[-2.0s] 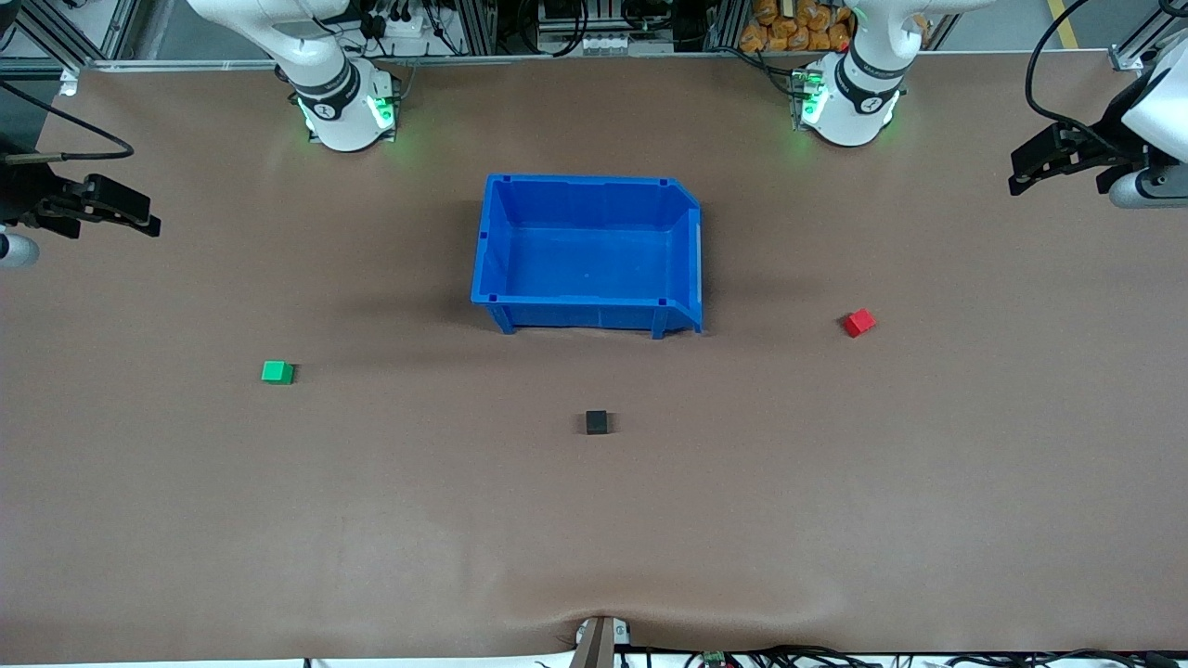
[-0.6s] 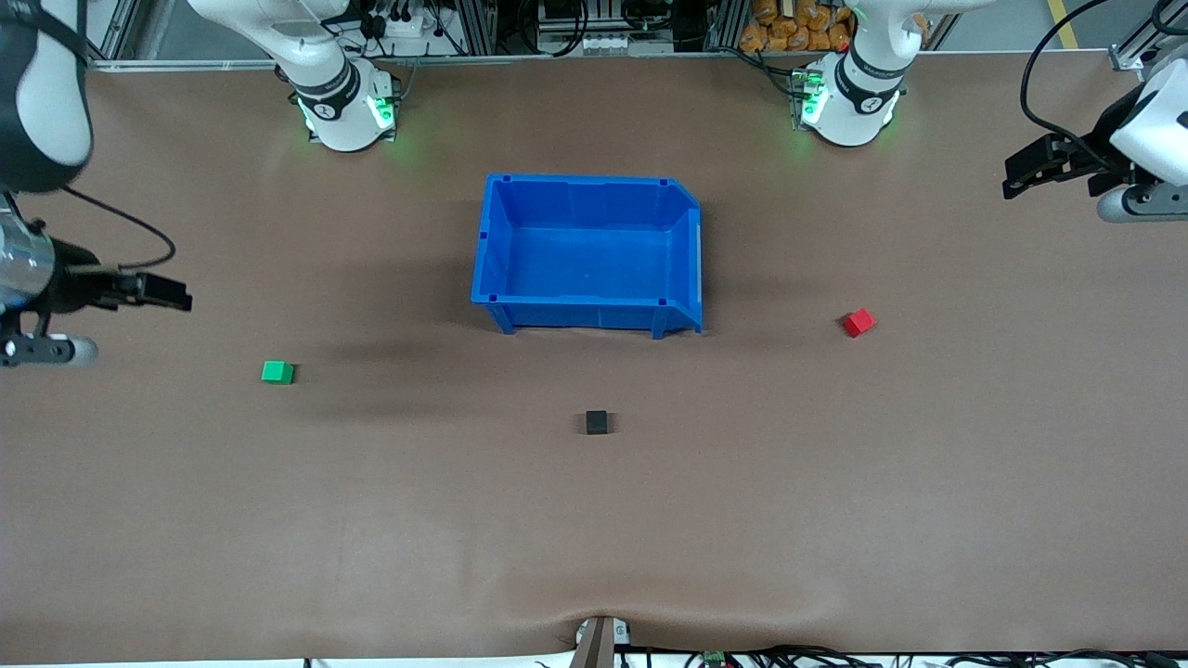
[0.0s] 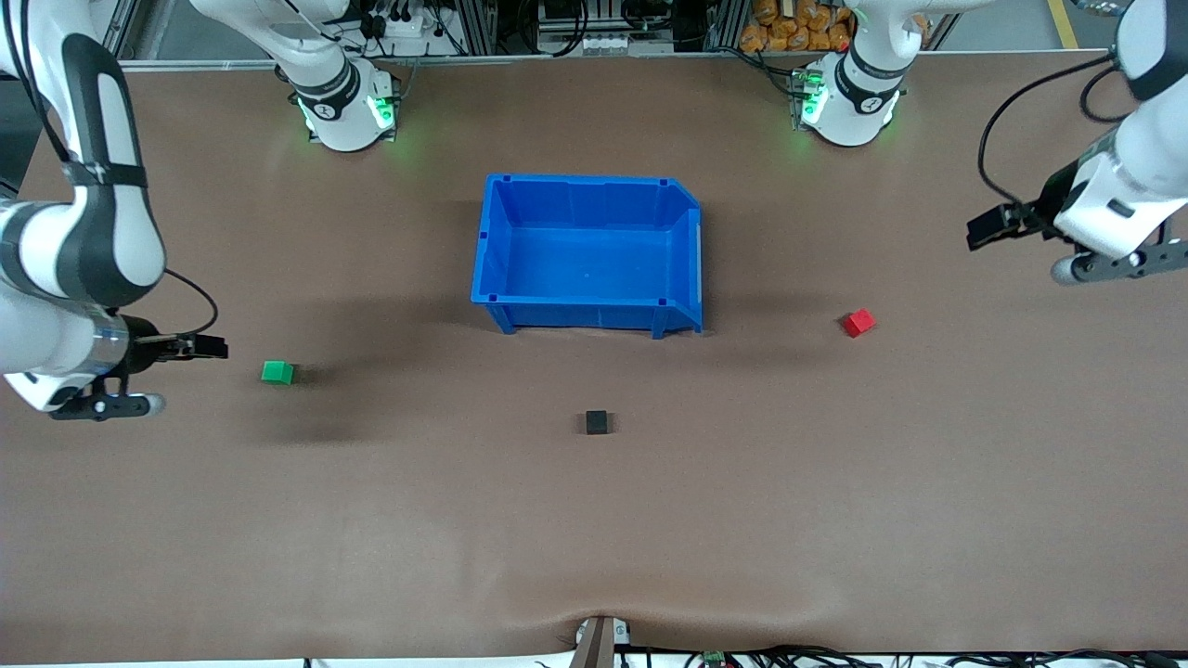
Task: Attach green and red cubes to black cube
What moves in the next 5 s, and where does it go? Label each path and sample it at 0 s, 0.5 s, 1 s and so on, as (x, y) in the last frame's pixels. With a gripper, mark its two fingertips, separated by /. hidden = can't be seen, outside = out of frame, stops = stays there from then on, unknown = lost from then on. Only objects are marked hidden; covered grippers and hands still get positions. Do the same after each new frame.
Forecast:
green cube: (277, 373) (277, 373) (277, 373) (277, 373) (277, 373) (277, 373) (277, 373) (273, 381) (247, 404) (220, 418) (251, 443)
red cube: (858, 323) (858, 323) (858, 323) (858, 323) (858, 323) (858, 323) (859, 322) (859, 321) (844, 334) (801, 371) (745, 408)
robot's left gripper: (974, 249)/(1043, 238) (929, 292)/(986, 282) (894, 322)/(939, 305) (862, 341)/(895, 318) (856, 345)/(887, 321) (858, 342)/(886, 320) (858, 339)/(881, 321) (861, 335)/(874, 323) (851, 344)/(862, 329) (810, 383)/(815, 363) (746, 425)/(748, 403)
robot's right gripper: (169, 355)/(225, 352) (209, 364)/(260, 361) (243, 365)/(291, 361) (251, 370)/(298, 366) (251, 370)/(298, 366) (258, 370)/(295, 367) (269, 368)/(288, 366) (264, 376)/(285, 371) (240, 408)/(258, 393) (195, 430)/(210, 411) (233, 455)/(243, 433)

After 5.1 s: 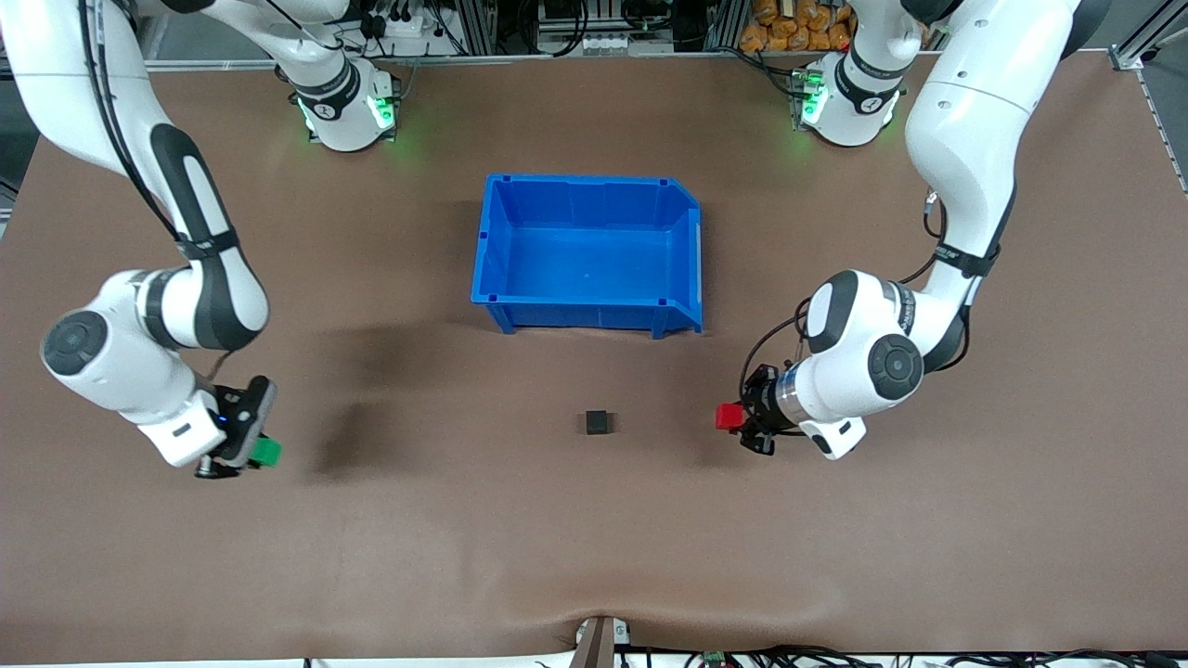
green cube: (264, 451) (309, 456) (355, 462) (401, 467) (403, 468) (403, 468) (403, 468) (404, 467) (408, 466) (468, 450) hidden
red cube: (730, 417) (701, 419) (672, 420) (643, 421) (632, 419) (627, 420) stops
robot's left gripper: (736, 428)/(738, 406) (680, 426)/(681, 404) (658, 419)/(658, 398) (650, 428)/(649, 407) (638, 424)/(637, 404) (634, 427)/(634, 406) (633, 431)/(632, 410) (626, 430)/(625, 409) (627, 436)/(626, 403) (653, 442)/(652, 389) (752, 398)/(779, 341)
robot's right gripper: (253, 466)/(262, 444) (356, 485)/(362, 462) (392, 480)/(398, 458) (393, 481)/(398, 459) (393, 481)/(398, 459) (393, 481)/(398, 459) (393, 481)/(398, 459) (393, 481)/(398, 459) (393, 481)/(399, 459) (461, 464)/(467, 442) (526, 453)/(531, 433)

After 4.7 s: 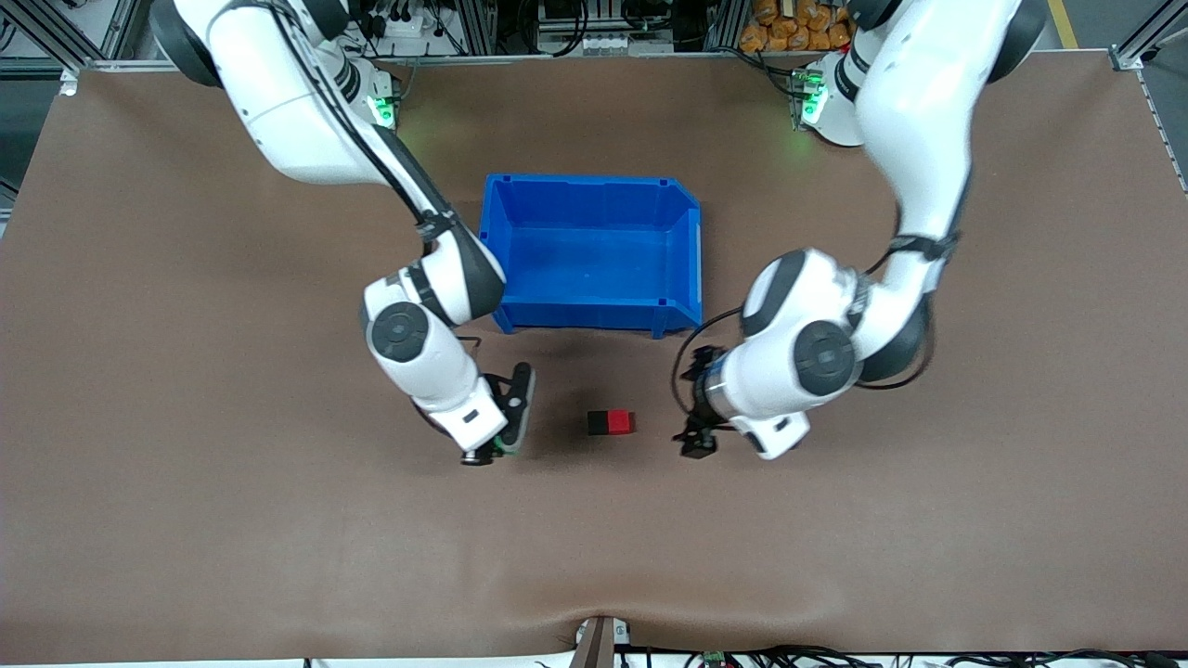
green cube: (505, 440) hidden hidden (574, 425) (575, 424) (577, 423) hidden hidden (574, 417) stops
robot's left gripper: (683, 432)/(690, 375) (812, 385)/(846, 331) (972, 329)/(1022, 283) (1094, 308)/(1153, 265) (1103, 286)/(1173, 249) (1086, 285)/(1157, 251) (1076, 282)/(1145, 249) (1080, 280)/(1150, 247) (1095, 275)/(1165, 240) (1095, 244)/(1175, 217) (1042, 218)/(1124, 199)
robot's right gripper: (500, 454)/(505, 433) (538, 438)/(543, 417) (540, 431)/(544, 411) (554, 435)/(556, 415) (563, 433)/(565, 413) (566, 430)/(569, 410) (574, 439)/(579, 402) (572, 446)/(579, 399) (512, 444)/(535, 395) (332, 466)/(385, 417) (87, 383)/(163, 344)

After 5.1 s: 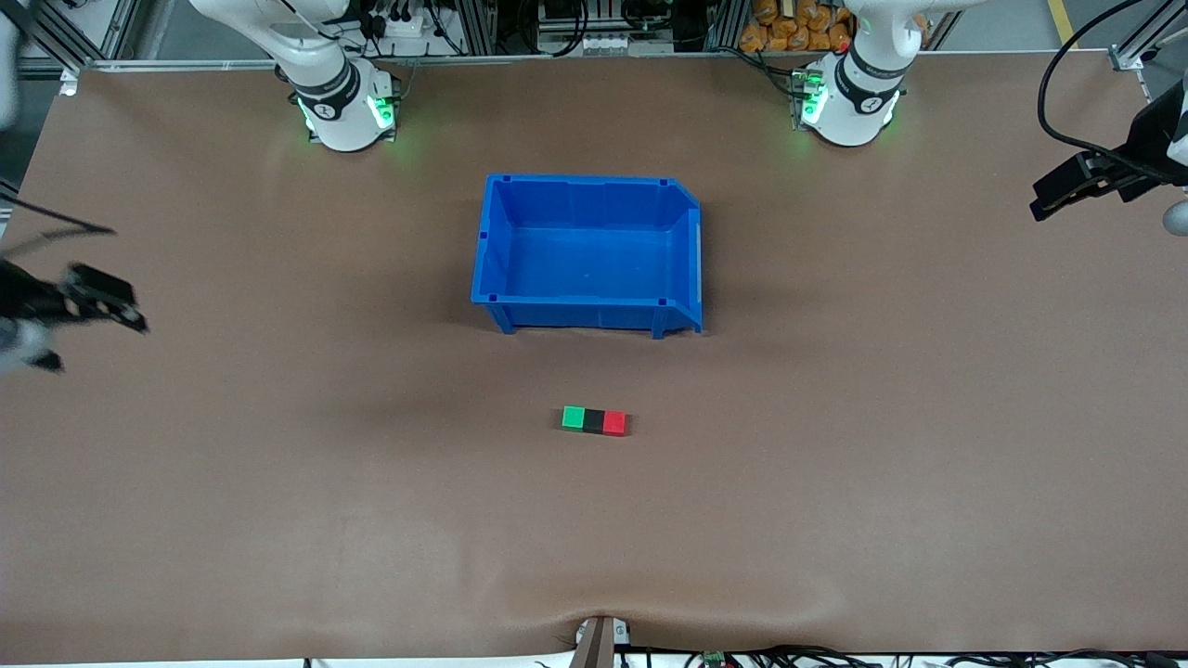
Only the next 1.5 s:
robot's right gripper: (65, 364)/(143, 327) (4, 244)/(87, 232) (35, 197)/(109, 196) (36, 201)/(109, 202)

